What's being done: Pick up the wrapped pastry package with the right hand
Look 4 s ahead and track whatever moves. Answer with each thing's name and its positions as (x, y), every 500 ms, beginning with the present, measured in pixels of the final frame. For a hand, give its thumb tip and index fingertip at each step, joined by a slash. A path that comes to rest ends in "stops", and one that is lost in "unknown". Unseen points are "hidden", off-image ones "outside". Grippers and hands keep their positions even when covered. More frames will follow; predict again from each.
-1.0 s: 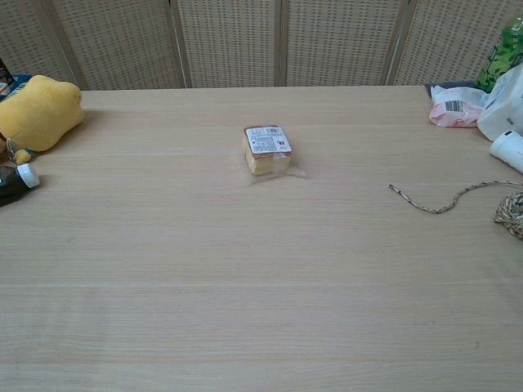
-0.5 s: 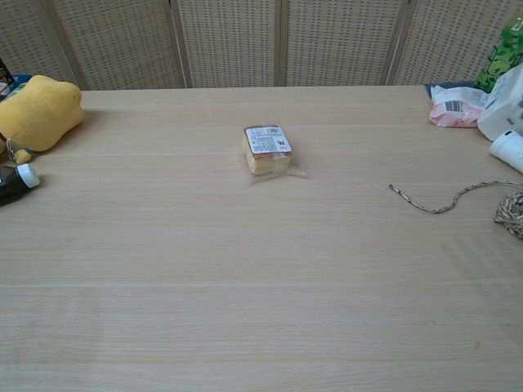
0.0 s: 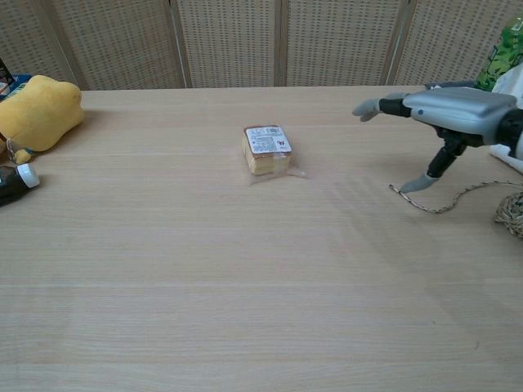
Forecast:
wrapped pastry package: (268, 152) (268, 152) (269, 151) (265, 149) (262, 148) (268, 153) (284, 159) (279, 109) (239, 30)
right robot hand: (402, 190)/(353, 114) (334, 178)/(294, 111) (296, 173)/(264, 114) (274, 173)/(248, 115) (262, 175)/(240, 116) (261, 172)/(249, 132) (270, 167)/(265, 140) (267, 118)/(261, 88) (220, 40)/(209, 0)

